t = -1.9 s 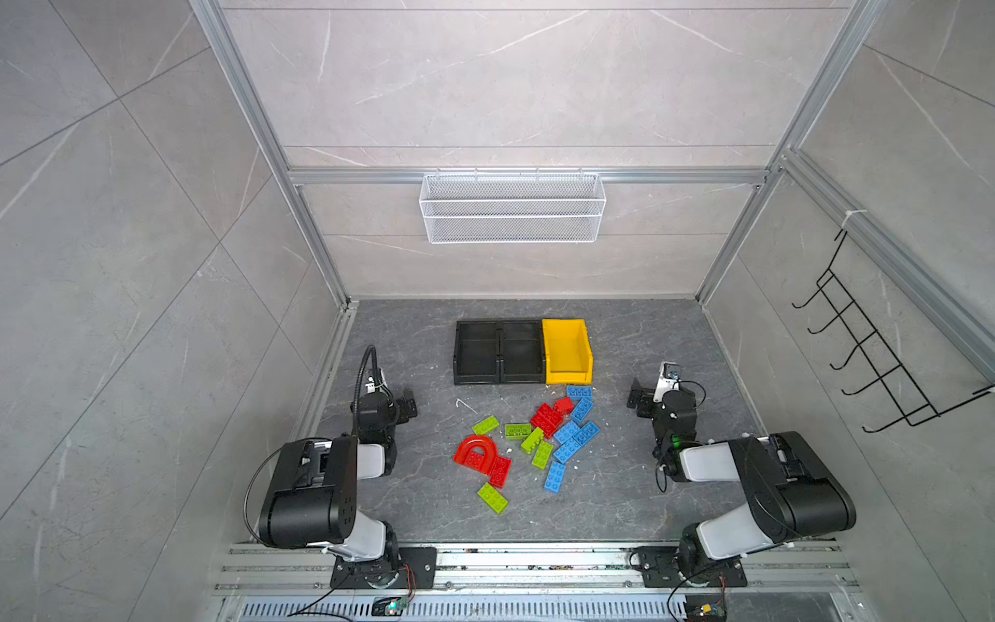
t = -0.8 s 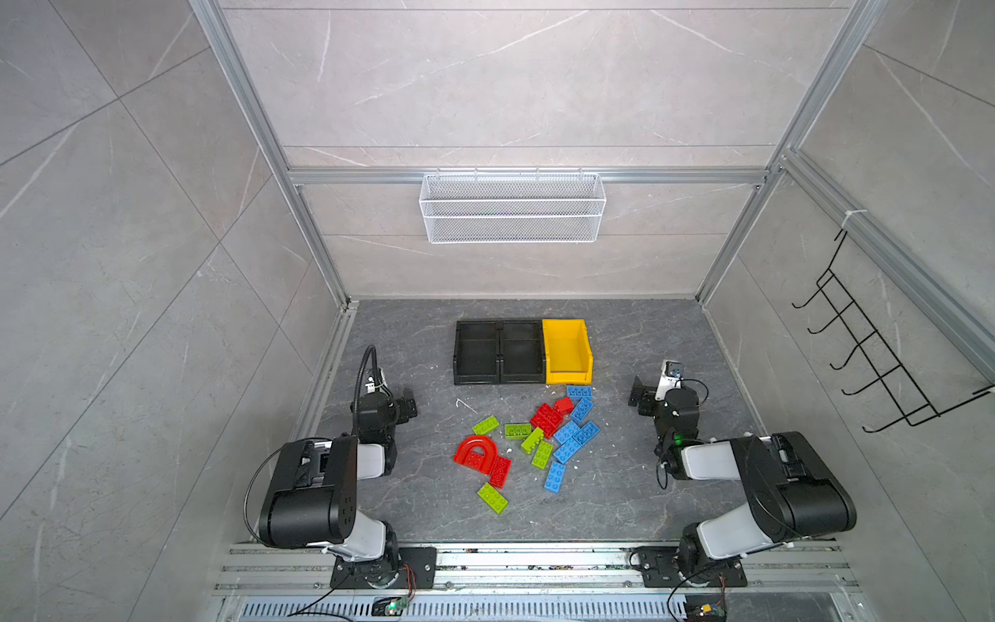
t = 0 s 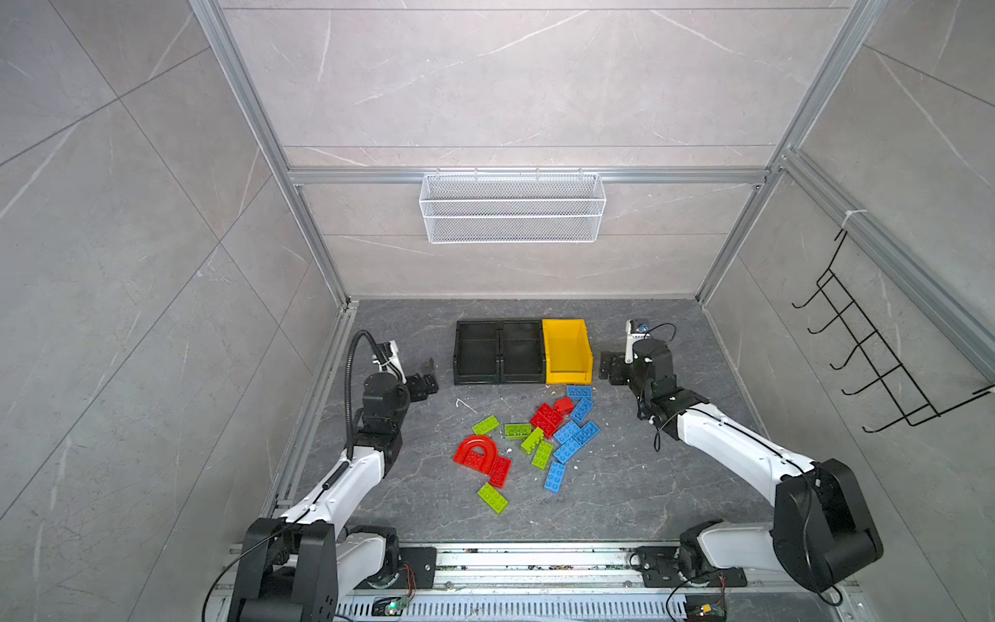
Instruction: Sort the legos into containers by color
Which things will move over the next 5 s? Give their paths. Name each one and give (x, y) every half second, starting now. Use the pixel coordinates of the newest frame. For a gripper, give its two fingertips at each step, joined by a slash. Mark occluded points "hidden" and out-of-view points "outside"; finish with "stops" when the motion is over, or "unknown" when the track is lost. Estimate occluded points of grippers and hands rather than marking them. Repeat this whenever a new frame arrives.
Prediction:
blue lego brick: (578, 392) (578, 392) hidden hidden hidden hidden hidden hidden (563, 361) stops
left gripper: (431, 359)/(412, 367) (457, 381)/(438, 390) (454, 382)/(437, 392) (453, 383)/(436, 392) (451, 383)/(434, 392) stops
right gripper: (602, 372)/(605, 355) (572, 395)/(574, 376) (571, 399)/(571, 381) (572, 398)/(572, 385) (572, 398)/(572, 386) (577, 391)/(577, 378) (571, 366)/(571, 353) (561, 354)/(561, 340) (557, 358)/(557, 341) (561, 402)/(567, 394) (565, 447)/(576, 448)

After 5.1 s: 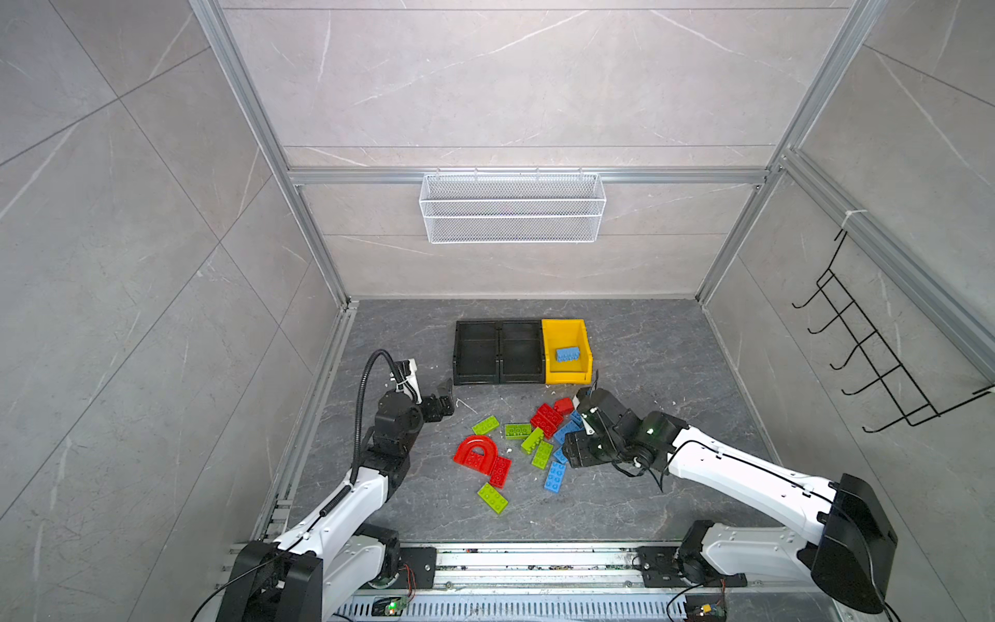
blue lego brick: (555, 477) hidden hidden hidden hidden hidden hidden (580, 432) (575, 378) (558, 342) (557, 341)
right gripper: (566, 456)/(578, 459) (556, 464)/(572, 468) (546, 472)/(565, 478) (545, 476)/(564, 481) (552, 476)/(567, 480) (556, 476)/(570, 479) (557, 476)/(571, 479) (570, 448)/(584, 446) (569, 384)/(583, 381) (552, 345)/(566, 342) (550, 342)/(564, 341)

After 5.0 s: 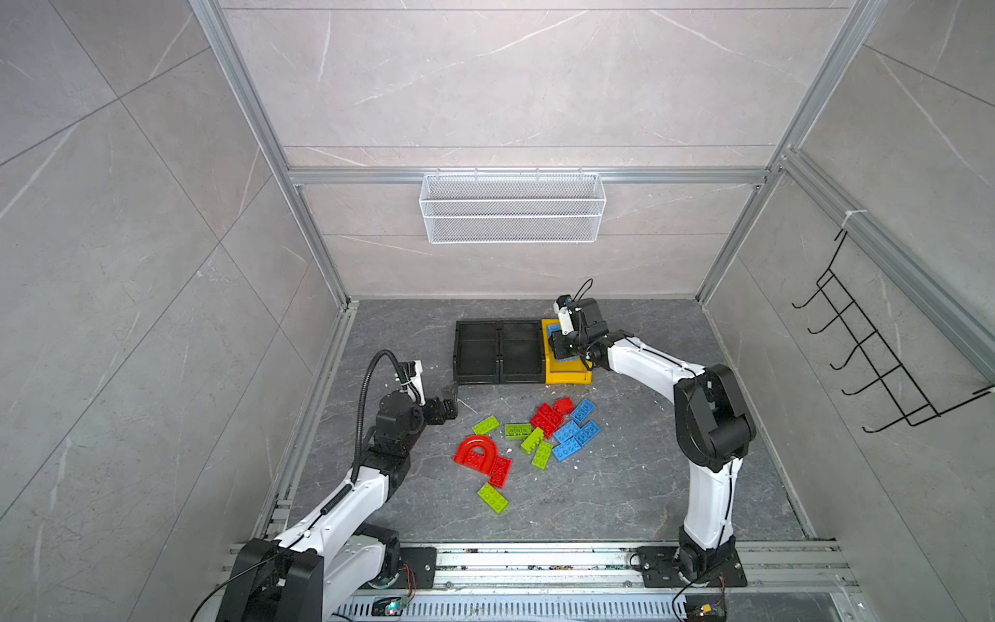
blue lego brick: (557, 341) (560, 361) stops
right gripper: (550, 342)/(564, 341) (550, 345)/(569, 344) (579, 376)/(587, 390) (578, 394)/(588, 410) (576, 397)/(587, 412) (576, 399)/(587, 411) (575, 400)/(586, 411) (578, 398)/(589, 409) (581, 390)/(591, 401) (566, 349)/(573, 360) (560, 337)/(565, 350)

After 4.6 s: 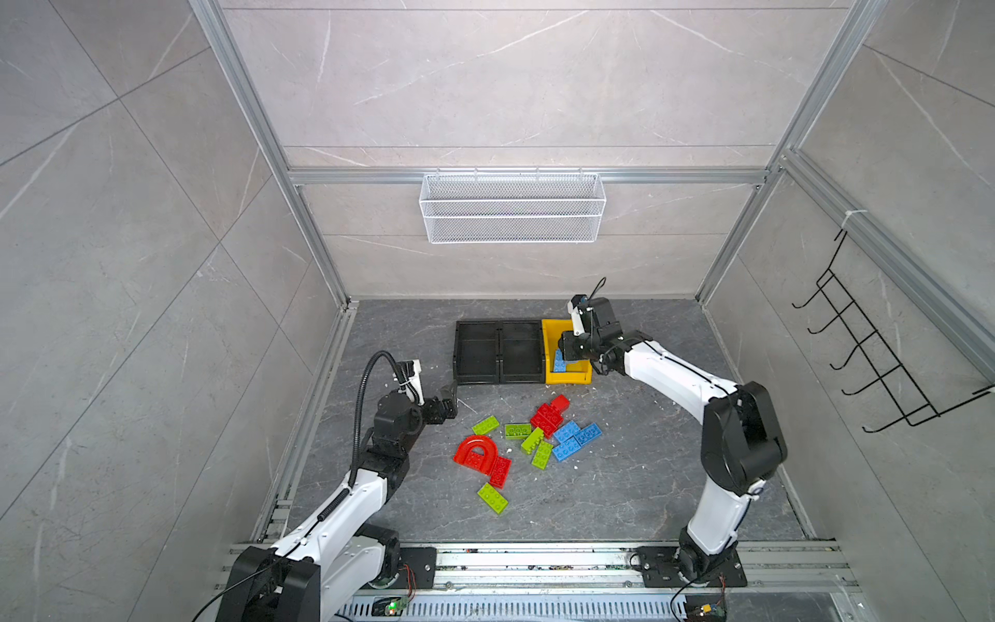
right gripper: (563, 341)/(569, 351) (559, 336)/(564, 349) (555, 332)/(559, 347) (566, 339)/(571, 356) (588, 397)/(594, 413) (587, 421)/(595, 437) stops

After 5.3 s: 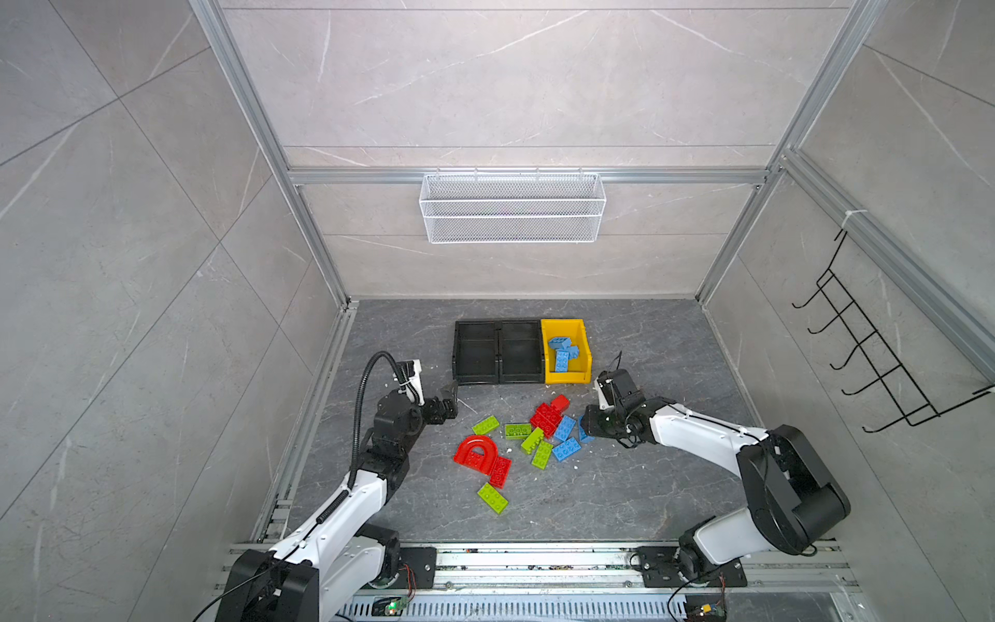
blue lego brick: (586, 429) (585, 429) hidden hidden hidden hidden (572, 361) stops
right gripper: (583, 418)/(592, 435) (582, 421)/(589, 433) (583, 407)/(590, 420) (579, 367)/(586, 380) (572, 337)/(579, 349) (572, 337)/(580, 350) (577, 358)/(586, 374) (563, 416)/(575, 431) (557, 440)/(569, 455) stops

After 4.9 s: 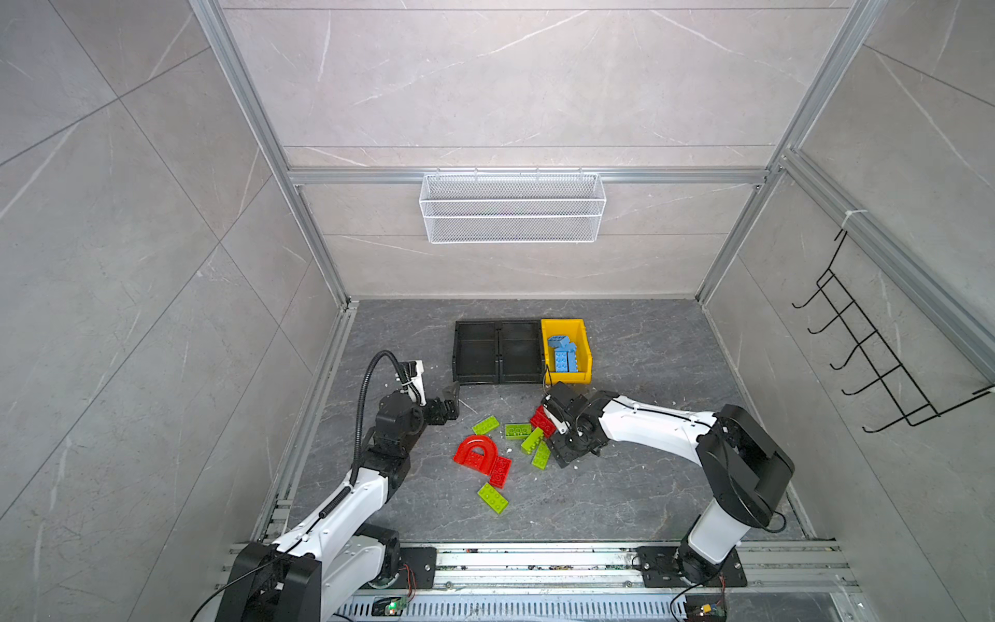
right gripper: (557, 445)/(566, 457) (557, 445)/(566, 457) (560, 428)/(569, 440) (563, 387)/(572, 399) (563, 336)/(570, 348) (558, 329)/(565, 341) (555, 328)/(562, 343) (554, 361)/(564, 376) (553, 405)/(566, 419) (552, 420)/(566, 434) (552, 423)/(565, 435)

